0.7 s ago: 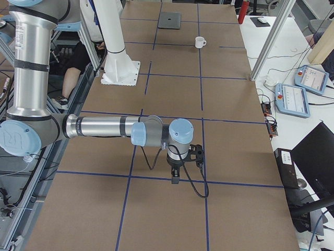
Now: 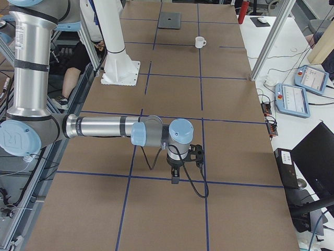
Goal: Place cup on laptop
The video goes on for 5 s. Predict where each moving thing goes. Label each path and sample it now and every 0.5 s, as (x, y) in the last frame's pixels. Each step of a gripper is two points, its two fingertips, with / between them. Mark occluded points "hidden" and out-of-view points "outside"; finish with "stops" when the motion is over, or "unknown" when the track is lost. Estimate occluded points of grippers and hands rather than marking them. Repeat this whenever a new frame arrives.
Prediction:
white mug: (200, 42) (200, 42) (200, 42) (200, 42) (200, 42) (200, 42) (199, 42) (191, 33) (180, 21) (173, 15) (172, 15)
right gripper: outside outside (197, 15)/(197, 12) (201, 27)/(202, 24) (206, 39)/(206, 36) (207, 44)/(207, 42) (205, 45)/(205, 43) (196, 37)/(196, 35) (184, 24)/(184, 23) (178, 18)/(178, 17) (176, 19)/(176, 17)

